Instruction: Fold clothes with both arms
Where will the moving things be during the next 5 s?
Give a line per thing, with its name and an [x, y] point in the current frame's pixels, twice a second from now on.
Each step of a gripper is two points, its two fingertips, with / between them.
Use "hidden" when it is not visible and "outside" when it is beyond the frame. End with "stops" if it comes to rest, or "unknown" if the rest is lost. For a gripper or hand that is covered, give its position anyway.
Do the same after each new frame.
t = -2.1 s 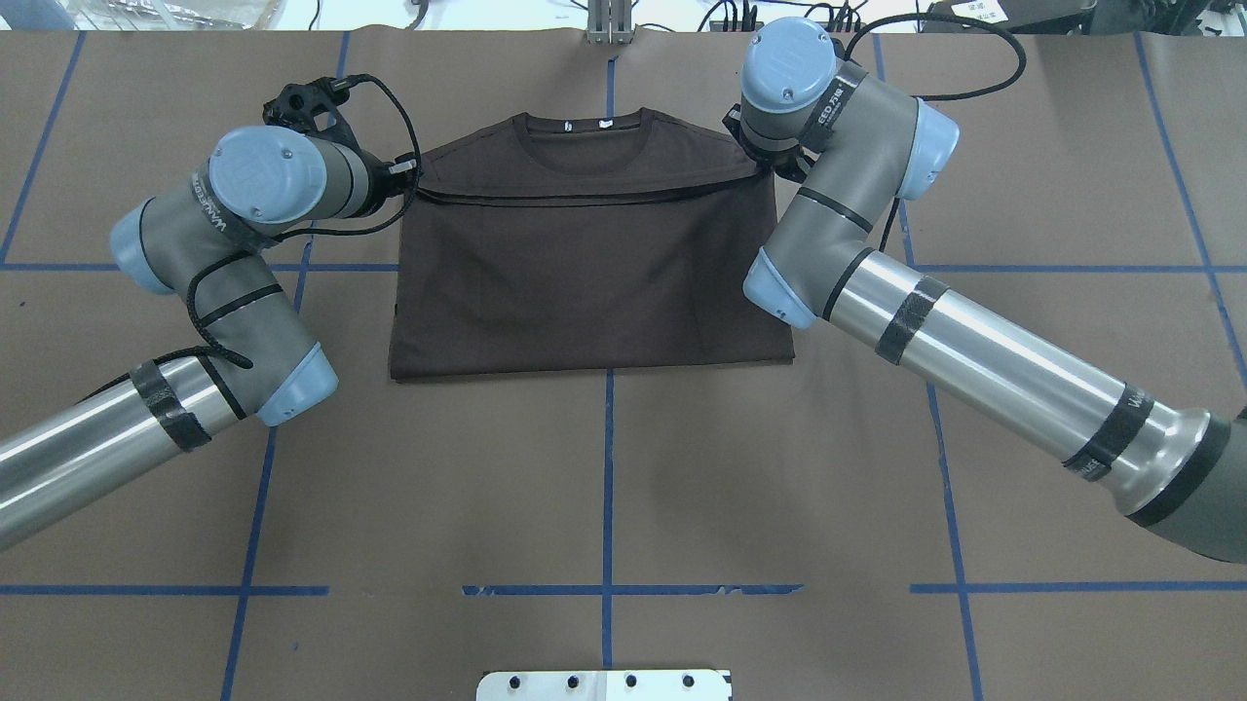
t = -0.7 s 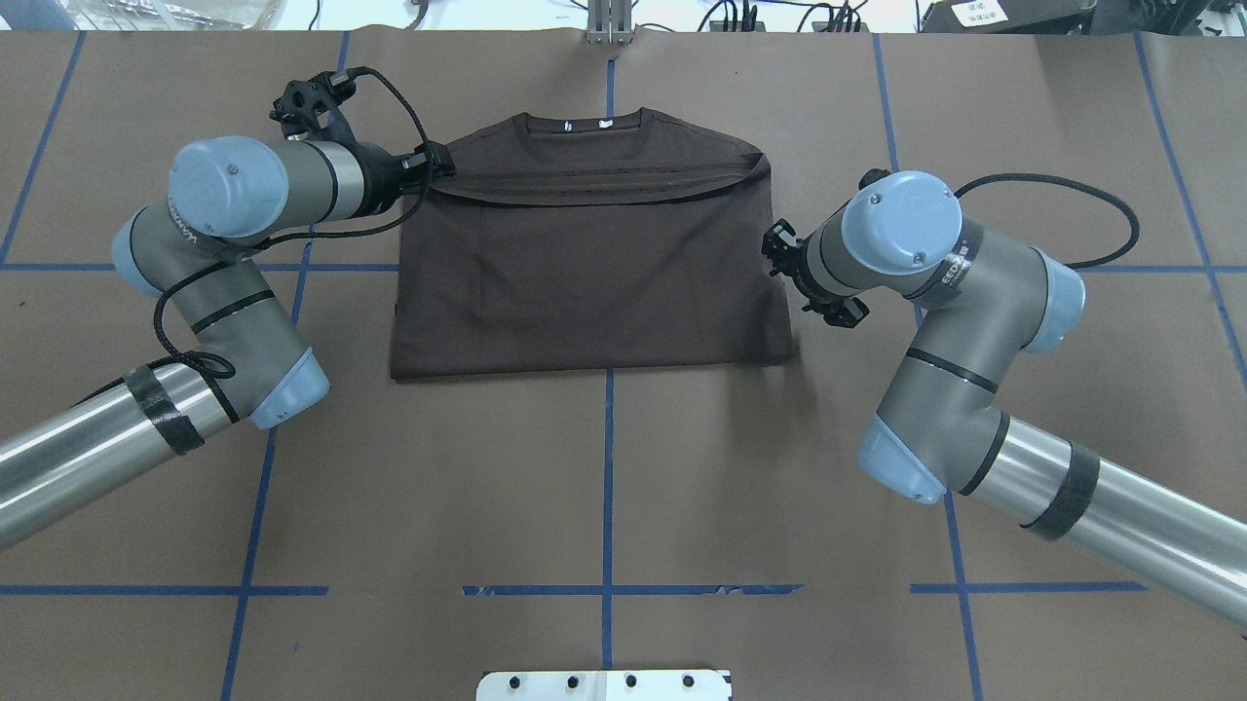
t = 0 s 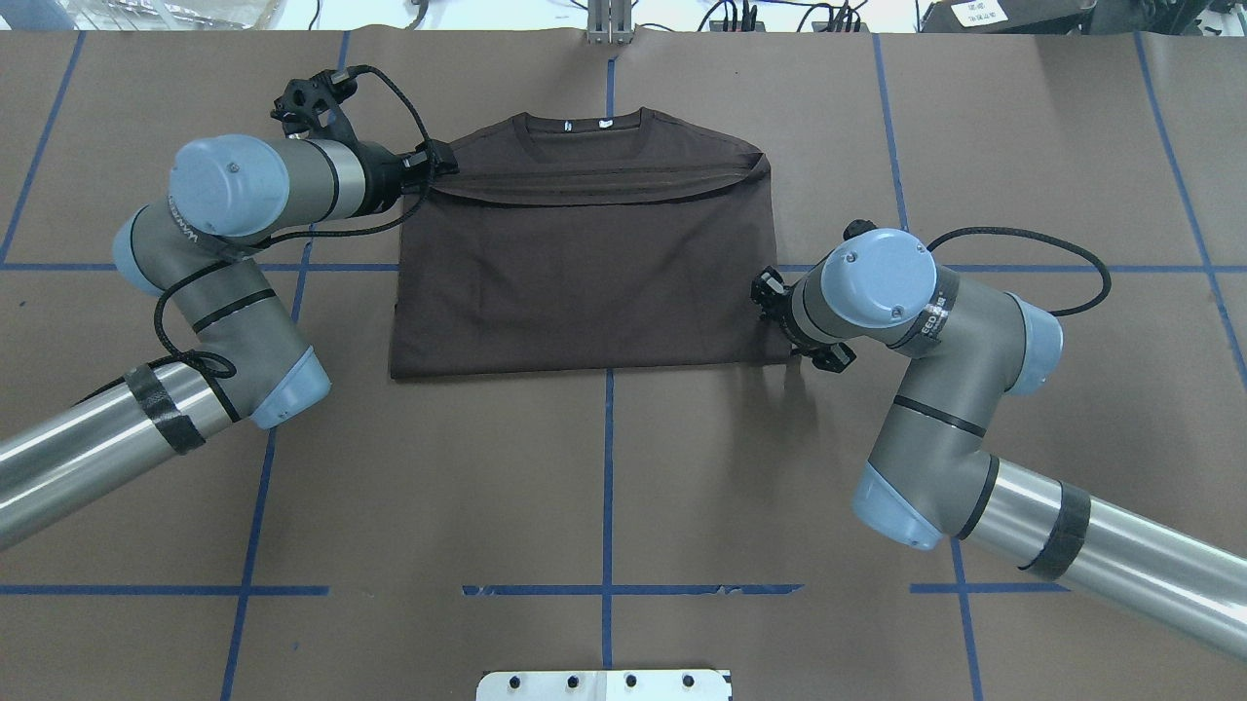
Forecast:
robot's right gripper: [768, 317]/[798, 348] [772, 332]/[801, 362] [779, 350]/[810, 380] [774, 356]/[804, 384] [773, 352]/[802, 380] [775, 346]/[804, 374] [782, 347]/[789, 353] [781, 338]/[782, 339] [766, 321]/[791, 345] [769, 326]/[795, 350] [769, 334]/[792, 356]

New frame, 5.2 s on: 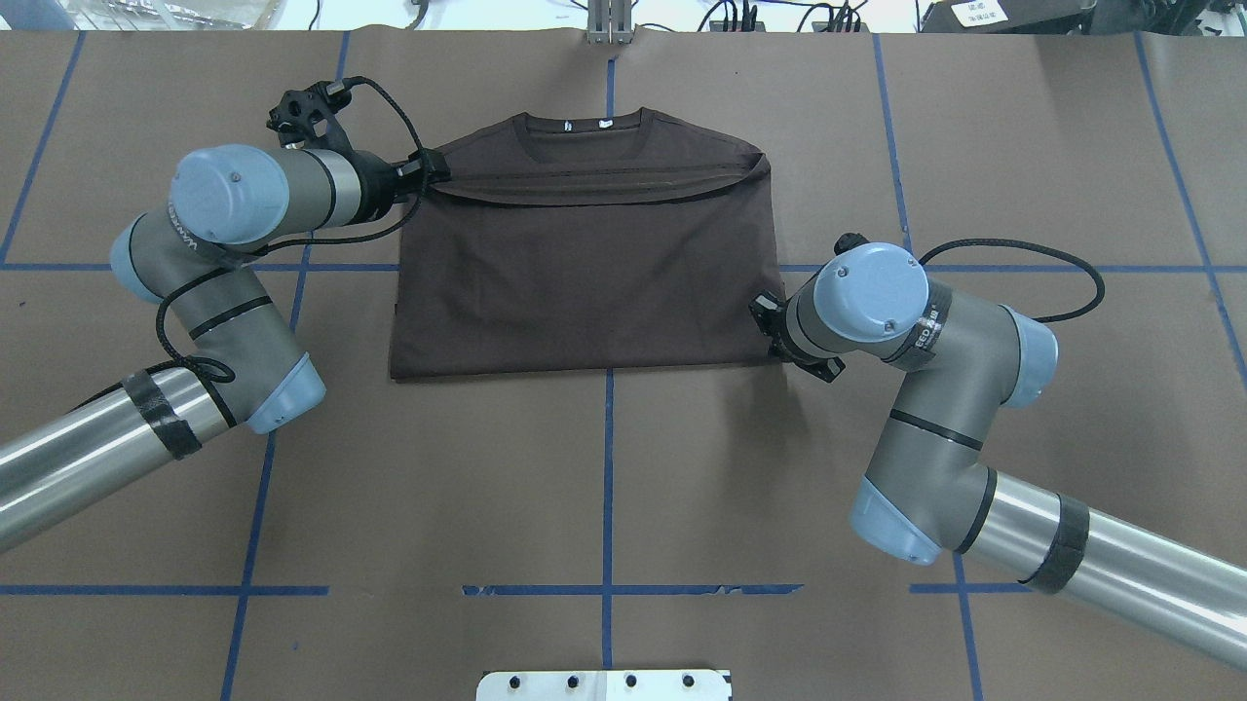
dark brown T-shirt: [588, 249] [588, 249] [588, 249] [588, 249] [588, 249] [588, 249] [588, 249] [593, 252] [605, 260] [654, 339] [690, 458]
robot's left gripper: [407, 191]/[446, 173] [408, 191]/[447, 172] [409, 192]/[447, 173] [408, 193]/[447, 173] [408, 193]/[446, 173] [407, 194]/[446, 175] [405, 197]/[444, 177] [401, 200]/[440, 180] [400, 203]/[439, 183] [422, 196]/[461, 175] [441, 235]/[482, 207]
robot's right gripper: [776, 346]/[781, 351] [777, 350]/[777, 350] [771, 337]/[791, 356] [766, 336]/[794, 364] [769, 339]/[794, 364] [769, 343]/[793, 364] [771, 346]/[786, 358] [786, 346]/[788, 347] [805, 341]/[806, 341] [817, 474]/[818, 474] [803, 683]/[814, 690]

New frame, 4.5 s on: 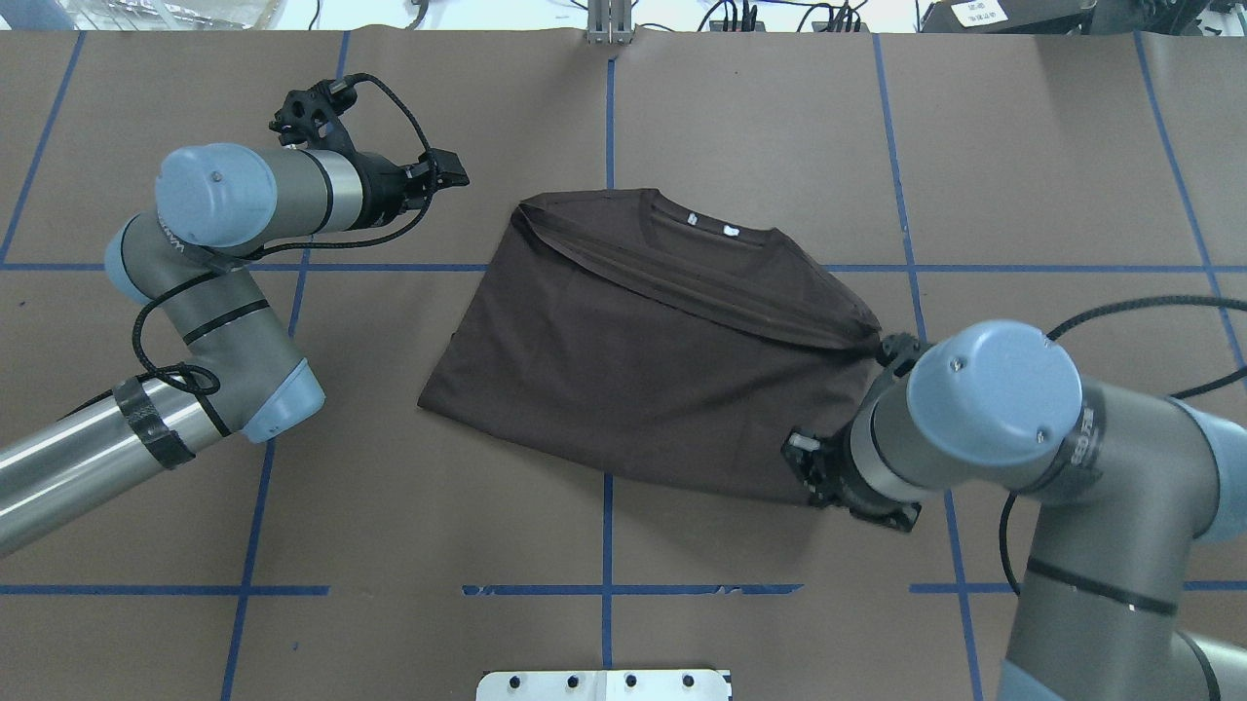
dark brown T-shirt: [659, 347] [690, 458] [690, 461] [690, 461] [690, 461] [693, 461] [660, 432] [615, 384] [569, 321] stops
robot's left gripper: [425, 198]/[465, 177] [442, 241]/[484, 212] [449, 367]/[497, 335] [449, 464]/[500, 434] [451, 478]/[498, 451] [460, 463]/[488, 447] [450, 384]/[451, 383] [446, 216]/[447, 216] [458, 136]/[478, 127] [410, 188]/[471, 159] [404, 193]/[464, 163]
robot's right gripper: [817, 496]/[818, 497] [801, 694]/outside [772, 604]/[844, 653] [793, 426]/[867, 483] [797, 388]/[868, 443] [795, 386]/[867, 442] [797, 386]/[867, 441] [794, 383]/[864, 437] [727, 381]/[794, 430] [649, 436]/[722, 465] [626, 458]/[699, 467]

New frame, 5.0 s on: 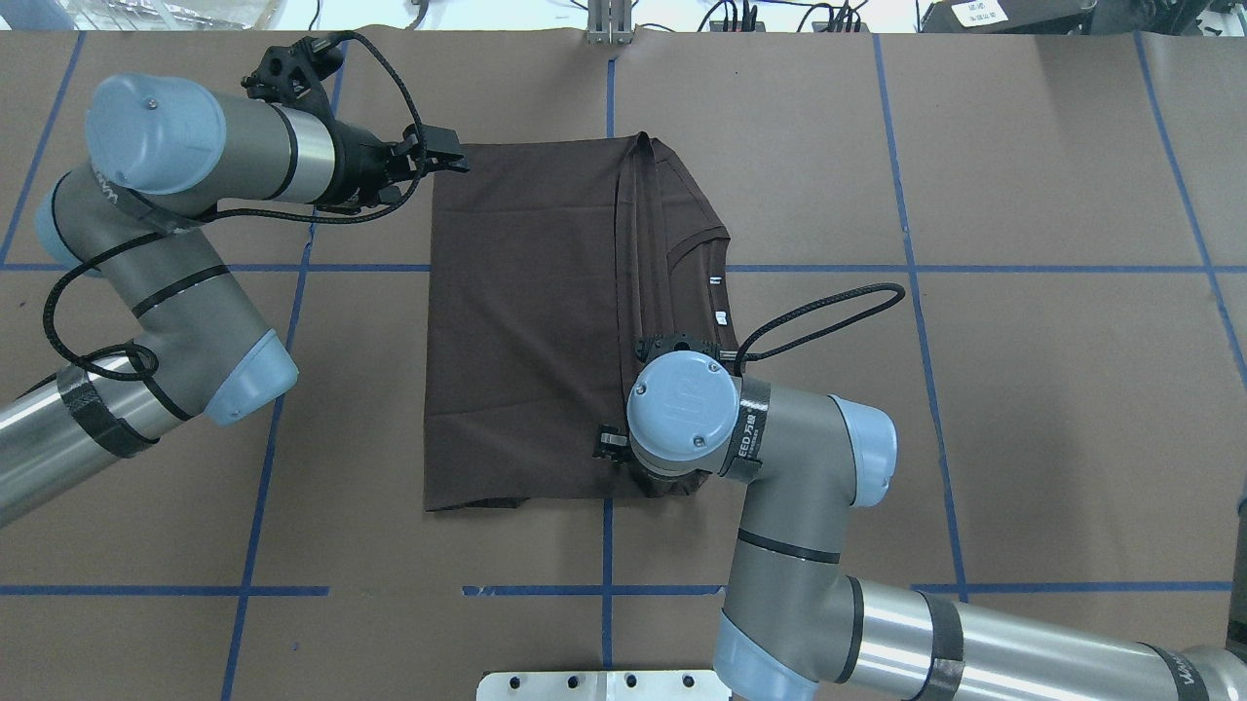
robot's left gripper: [404, 193]/[464, 163] [403, 195]/[464, 165] [405, 197]/[465, 164] [405, 198]/[464, 164] [405, 198]/[464, 164] [404, 197]/[463, 163] [404, 197]/[463, 163] [404, 197]/[463, 162] [405, 198]/[463, 162] [436, 276]/[492, 236] [428, 436]/[484, 398]
robot's right gripper: [626, 457]/[699, 468] [684, 455]/[757, 453] [737, 454]/[814, 455] [685, 446]/[745, 484] [666, 444]/[701, 487] [666, 443]/[700, 488] [669, 447]/[703, 492] [675, 463]/[689, 480] [679, 475]/[680, 476] [686, 476]/[687, 477] [690, 478]/[691, 480]

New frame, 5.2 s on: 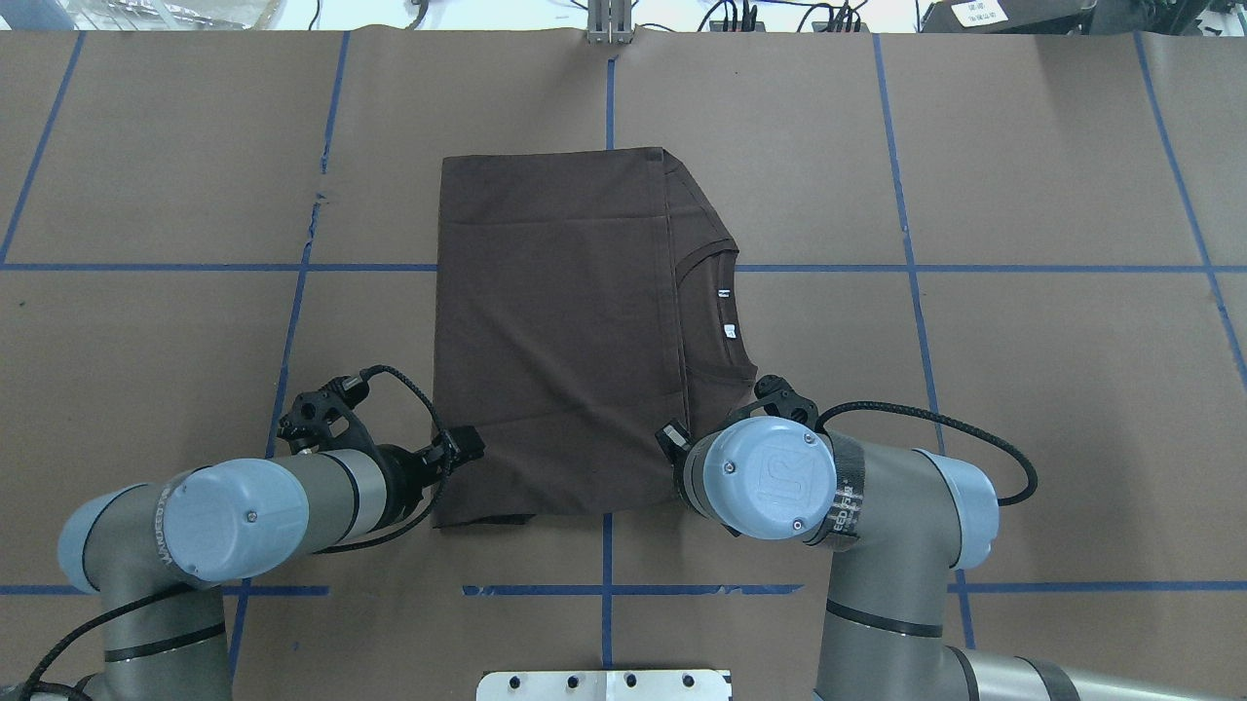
dark brown T-shirt: [581, 337] [581, 337] [581, 337] [582, 340] [590, 356] [600, 379] [608, 392] [609, 367] [609, 342] [610, 321] [611, 320]
robot's left gripper: [422, 485]/[477, 446] [422, 516]/[475, 480] [432, 513]/[469, 487] [456, 499]/[457, 499] [474, 512]/[475, 511] [494, 567]/[495, 566] [487, 493]/[488, 492] [475, 382]/[476, 381] [469, 315]/[470, 315] [457, 231]/[463, 229] [403, 190]/[462, 170]
robot's right gripper: [690, 479]/[691, 480] [691, 478]/[692, 480] [691, 477]/[692, 479] [691, 479]/[692, 480] [699, 507]/[701, 509] [712, 551]/[713, 553] [729, 467]/[730, 469] [723, 363]/[724, 364] [706, 311]/[708, 312] [684, 236]/[688, 240] [699, 141]/[741, 183]

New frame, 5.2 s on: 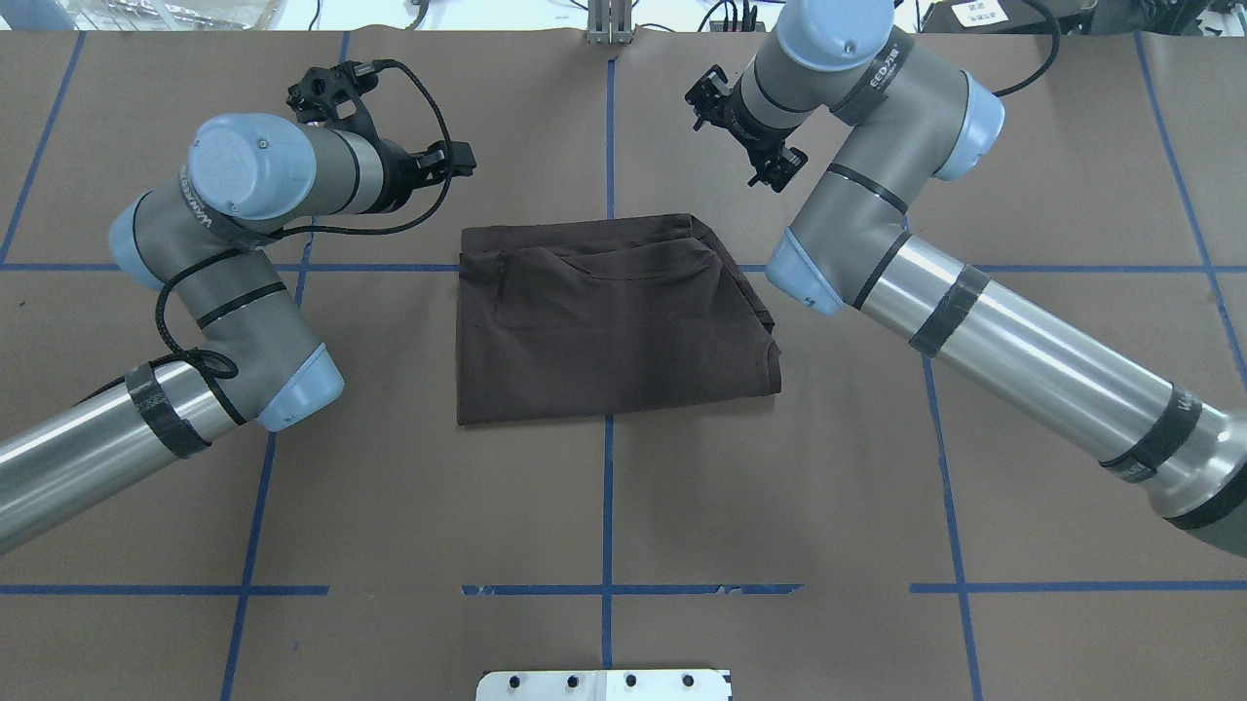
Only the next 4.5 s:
robot's left gripper: [407, 193]/[469, 169] [461, 222]/[503, 202] [488, 272]/[492, 272] [478, 276]/[478, 276] [448, 198]/[448, 198] [361, 117]/[362, 117] [80, 47]/[102, 54] outside outside outside
robot's right gripper: [703, 131]/[753, 181] [733, 142]/[784, 192] [757, 147]/[809, 194] [763, 153]/[815, 199] [770, 161]/[822, 207] [832, 158]/[889, 199] [1057, 121]/[1129, 145] outside outside outside

